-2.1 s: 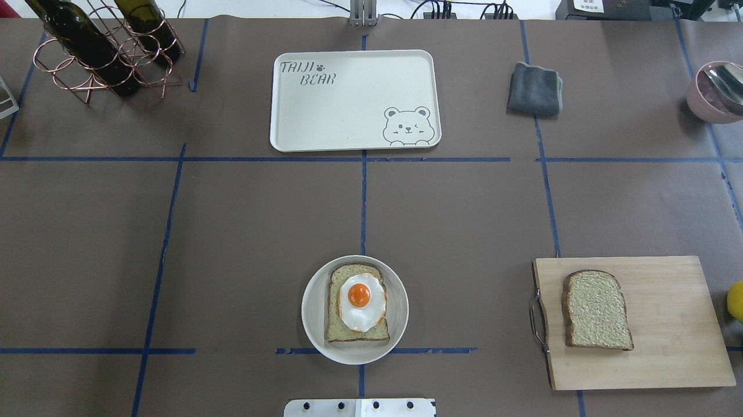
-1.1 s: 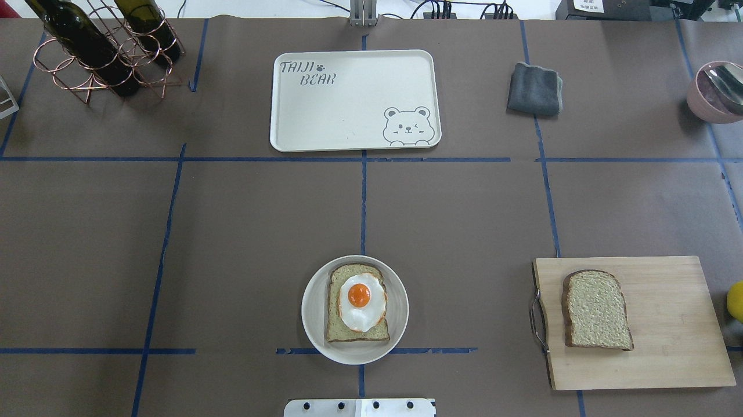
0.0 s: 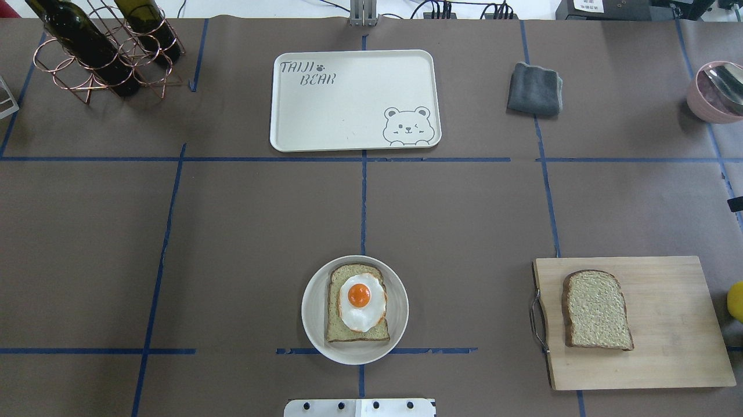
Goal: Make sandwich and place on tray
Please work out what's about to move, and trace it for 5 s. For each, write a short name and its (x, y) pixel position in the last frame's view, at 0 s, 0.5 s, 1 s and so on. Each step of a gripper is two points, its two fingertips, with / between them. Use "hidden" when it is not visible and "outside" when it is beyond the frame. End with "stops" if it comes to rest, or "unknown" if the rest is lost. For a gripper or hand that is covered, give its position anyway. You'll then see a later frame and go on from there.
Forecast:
plain bread slice: (597, 309) (597, 309) (597, 309) (597, 309) (597, 309) (597, 309) (597, 309) (596, 309) (588, 304) (581, 300) (567, 294)
robot's right gripper: (733, 208)/outside (677, 236)/(708, 230) (628, 273)/(662, 272) (607, 294)/(643, 296) (610, 317)/(638, 317) (612, 330)/(640, 330) (612, 333)/(633, 333) (614, 334)/(633, 333) (621, 334)/(626, 334) (616, 331)/(619, 331) (599, 317)/(601, 317)

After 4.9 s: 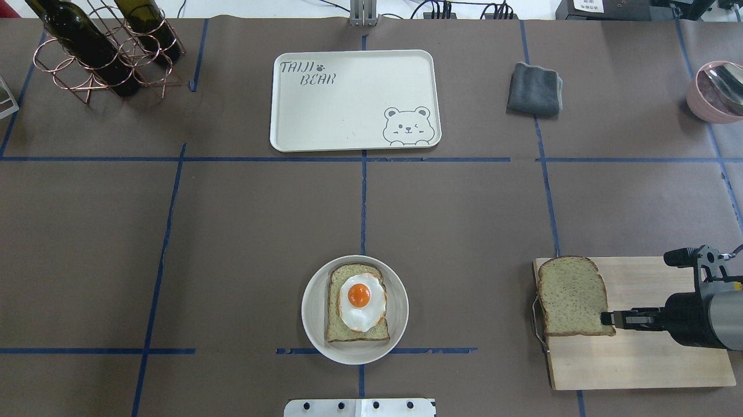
plain bread slice: (575, 297) (514, 275) (437, 264) (403, 280) (369, 296) (358, 305) stops
robot's right gripper: (603, 319)/(605, 319) (546, 299)/(548, 298) (460, 287)/(462, 287) (390, 309)/(392, 309) (381, 323)/(383, 323) (384, 324)/(386, 324) (376, 316)/(408, 312) (429, 252)/(471, 245) (545, 194)/(584, 179) (695, 177)/(734, 157) outside

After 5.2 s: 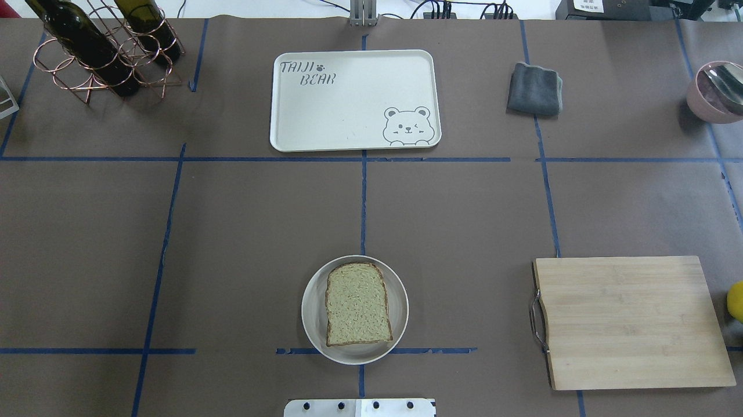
robot's left gripper: outside outside outside outside/(5, 154) (80, 186)/(116, 190) (166, 216)/(204, 213) (229, 243)/(271, 238) (265, 269)/(304, 265) (284, 296)/(314, 295) (295, 308)/(316, 308) (305, 310)/(312, 309)

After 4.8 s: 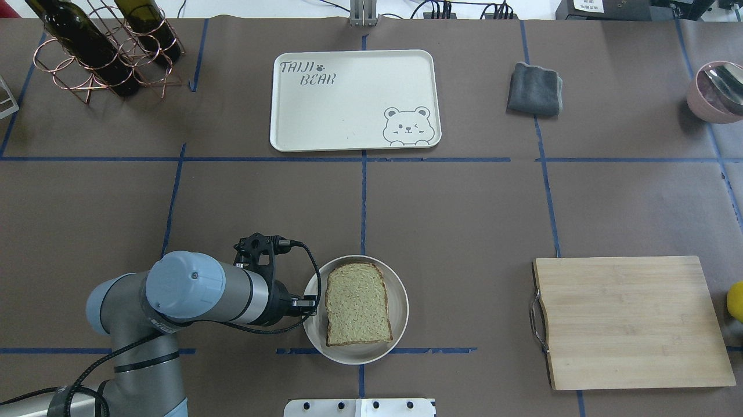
plain bread slice: (358, 305) (359, 306) (361, 308) (360, 284) (367, 228) (376, 160) (380, 105) (366, 95) (356, 90) stops
round white plate: (355, 309) (357, 310) (359, 311) (357, 288) (362, 233) (369, 164) (372, 109) (358, 98) (349, 93) stops
robot's left gripper: (300, 309)/(315, 309) (307, 310)/(311, 310) (310, 310)/(312, 310) (309, 293)/(311, 293) (298, 236)/(300, 236) (314, 162)/(316, 162) (325, 109)/(327, 108) (314, 96)/(316, 95) (304, 97)/(306, 96) (303, 91)/(309, 89) (295, 82)/(330, 72)

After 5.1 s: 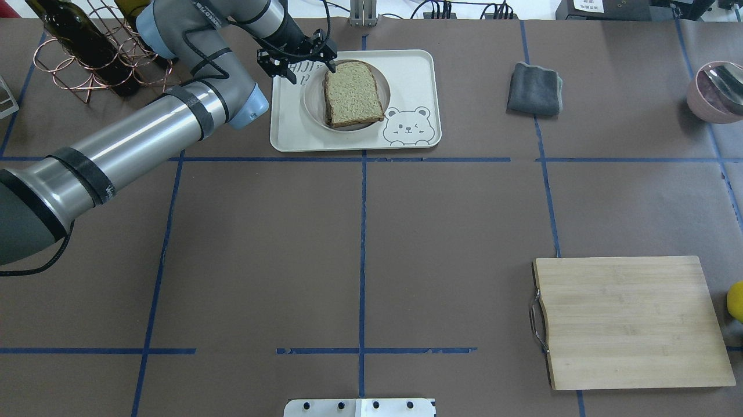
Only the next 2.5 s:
robot's left gripper: (297, 80)/(333, 69) (286, 80)/(324, 69) (213, 87)/(254, 84) (75, 81)/(119, 91) outside outside

